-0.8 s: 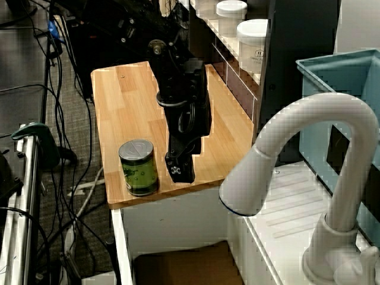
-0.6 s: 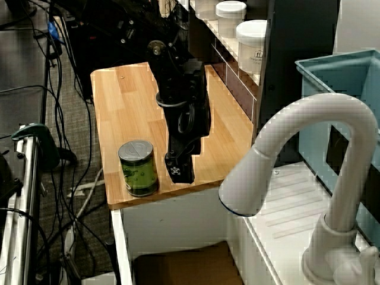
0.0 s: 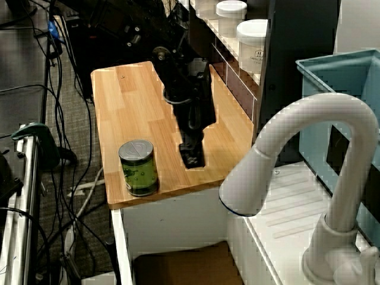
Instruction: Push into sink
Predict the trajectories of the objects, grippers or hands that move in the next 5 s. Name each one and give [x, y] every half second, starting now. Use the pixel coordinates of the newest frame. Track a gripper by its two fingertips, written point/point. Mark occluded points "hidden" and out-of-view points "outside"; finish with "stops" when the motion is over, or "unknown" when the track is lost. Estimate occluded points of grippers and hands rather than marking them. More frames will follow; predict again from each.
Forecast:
green tin can: [138, 168] [138, 168] [138, 168] [138, 168] [138, 168] [138, 168] [138, 168] [138, 168] [138, 168] [138, 169] [138, 176]
black robot gripper: [195, 166]/[195, 163] [179, 120]/[180, 117] [154, 114]/[154, 111] [133, 117]/[134, 114] [115, 126]/[116, 122] [113, 135]/[114, 131] [121, 143]/[122, 140] [123, 137]/[124, 133] [125, 137]/[126, 133] [129, 144]/[131, 141] [132, 156]/[133, 152]

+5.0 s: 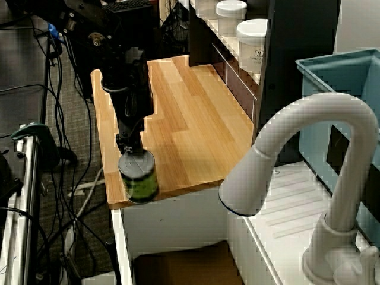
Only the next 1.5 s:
green tin can: [138, 176] [197, 248] [211, 262] [212, 261]
black robot gripper: [132, 156]/[133, 152] [160, 183]/[160, 179] [160, 189]/[160, 185] [154, 186]/[155, 183]

